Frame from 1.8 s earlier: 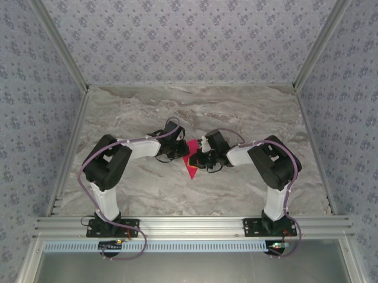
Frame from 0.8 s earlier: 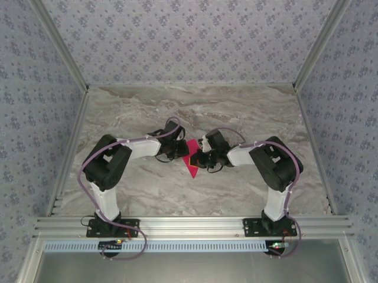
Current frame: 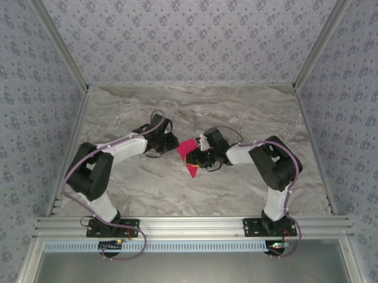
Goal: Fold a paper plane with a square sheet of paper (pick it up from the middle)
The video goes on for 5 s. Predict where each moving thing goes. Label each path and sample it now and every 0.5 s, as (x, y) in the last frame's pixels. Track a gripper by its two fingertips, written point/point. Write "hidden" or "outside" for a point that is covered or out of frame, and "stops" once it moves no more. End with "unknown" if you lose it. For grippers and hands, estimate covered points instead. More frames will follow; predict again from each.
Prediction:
robot's left gripper: (174, 146)/(177, 145) (176, 152)/(178, 151) (186, 159)/(186, 159) stops
robot's right gripper: (185, 162)/(189, 164) (188, 163)/(188, 163) (189, 163)/(189, 163) (189, 163)/(189, 163) (188, 163)/(189, 163) (189, 163)/(189, 163) (191, 170)/(191, 170) (190, 174)/(190, 174) (190, 177)/(190, 177) (189, 178)/(189, 178) (196, 162)/(196, 162)

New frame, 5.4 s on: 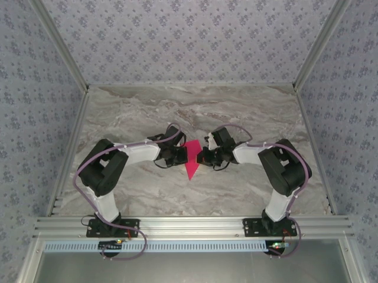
robot's left gripper: (185, 161)/(185, 161) (184, 161)/(184, 161) (187, 156)/(188, 156) (188, 174)/(188, 174) (187, 176)/(187, 176) (186, 176)/(186, 176) (186, 177)/(186, 177) (184, 177)/(184, 177) (185, 176)/(185, 176) (186, 176)/(186, 176) (189, 170)/(189, 170)
robot's right gripper: (196, 162)/(196, 162) (198, 163)/(198, 163) (196, 166)/(196, 166) (196, 166)/(196, 166) (194, 165)/(194, 165) (192, 172)/(192, 172) (206, 157)/(206, 157) (193, 165)/(193, 165) (208, 157)/(208, 157) (195, 164)/(195, 164) (195, 164)/(195, 164)

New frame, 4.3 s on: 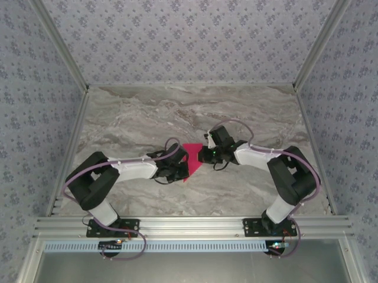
red folded paper: (191, 159) (191, 159) (191, 159) (190, 159) (190, 159) (190, 158) (191, 158) (191, 157) (191, 157) (191, 157) (198, 149)
robot's left gripper: (186, 176)/(186, 176) (186, 173)/(186, 173) (191, 172)/(191, 172) (192, 176)/(192, 176) (188, 185)/(188, 185) (185, 168)/(190, 167) (185, 163)/(188, 162) (182, 163)/(182, 163) (182, 163)/(182, 163) (181, 163)/(182, 163) (169, 158)/(182, 154)
robot's right gripper: (199, 159)/(199, 159) (195, 164)/(195, 164) (195, 164)/(195, 164) (196, 164)/(196, 164) (196, 164)/(196, 164) (197, 158)/(199, 159) (205, 150)/(214, 155) (204, 157)/(211, 162) (199, 157)/(204, 161) (193, 159)/(196, 161) (199, 151)/(199, 151)

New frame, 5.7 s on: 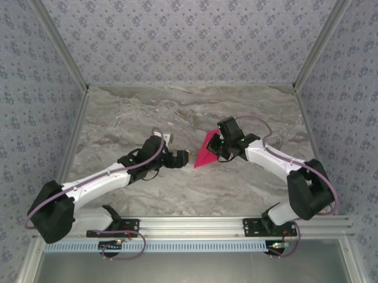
red folded paper: (209, 150) (211, 156) (211, 157) (212, 158) (215, 160) (217, 161) (218, 162) stops
robot's left gripper: (168, 154)/(186, 155) (188, 160)/(202, 169) (197, 162)/(206, 172) (202, 163)/(205, 167) (204, 163)/(206, 165) (207, 162)/(210, 165) (208, 165)/(209, 166) (210, 166)/(210, 166) (213, 169)/(213, 169) stops
robot's right gripper: (208, 149)/(208, 149) (212, 158)/(212, 158) (212, 157)/(212, 157) (211, 158)/(212, 159) (212, 156)/(214, 158) (212, 158)/(213, 159) (212, 149)/(220, 158) (222, 152)/(230, 159) (221, 157)/(228, 162) (220, 159)/(226, 164) (218, 160)/(225, 165)

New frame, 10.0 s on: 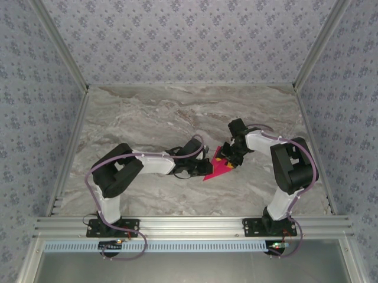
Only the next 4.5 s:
robot's left gripper: (210, 172)/(212, 171) (210, 172)/(211, 171) (209, 172)/(210, 172) (209, 172)/(210, 172) (208, 172)/(208, 172) (208, 172)/(208, 172) (208, 172)/(208, 172) (206, 169)/(208, 169) (213, 163)/(215, 163) (213, 167)/(214, 167)
robot's right gripper: (218, 163)/(227, 168) (218, 163)/(227, 168) (218, 163)/(227, 168) (218, 163)/(227, 168) (216, 159)/(226, 164) (217, 152)/(226, 156) (217, 159)/(226, 163) (219, 160)/(227, 164) stops

